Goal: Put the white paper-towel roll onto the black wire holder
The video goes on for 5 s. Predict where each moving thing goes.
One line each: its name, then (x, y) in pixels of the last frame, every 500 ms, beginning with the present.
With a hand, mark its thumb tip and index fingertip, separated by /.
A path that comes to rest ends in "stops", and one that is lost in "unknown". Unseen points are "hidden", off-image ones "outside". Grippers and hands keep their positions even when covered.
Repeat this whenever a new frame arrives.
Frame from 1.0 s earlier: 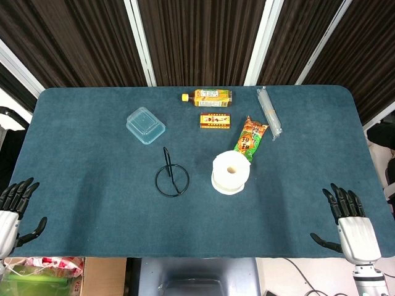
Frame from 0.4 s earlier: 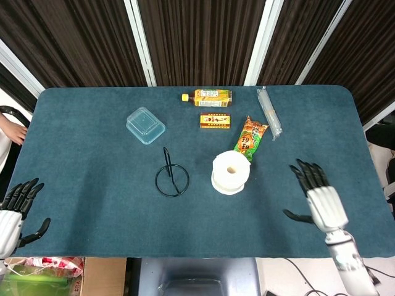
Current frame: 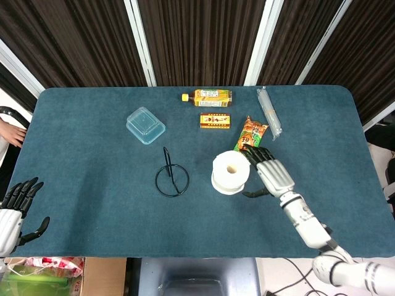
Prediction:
white paper-towel roll: (230, 173) (230, 173) (230, 173) (229, 169) (222, 155) (182, 143) (166, 144) (165, 146) (166, 156) (173, 169) (174, 173)
left robot hand: (48, 218)/(43, 183) (47, 216)/(41, 181) (47, 216)/(41, 181) (45, 215)/(38, 181) (45, 215)/(38, 181) (42, 215)/(35, 180) (40, 215)/(32, 180) (39, 215)/(31, 180) stops
right robot hand: (243, 193)/(241, 150) (237, 189)/(235, 149) (230, 188)/(228, 150) (230, 183)/(229, 148) (225, 171)/(226, 130) (185, 164)/(183, 114) (167, 164)/(165, 115) (165, 164)/(165, 119) (166, 173)/(165, 123) (177, 177)/(173, 125) (233, 195)/(227, 146)

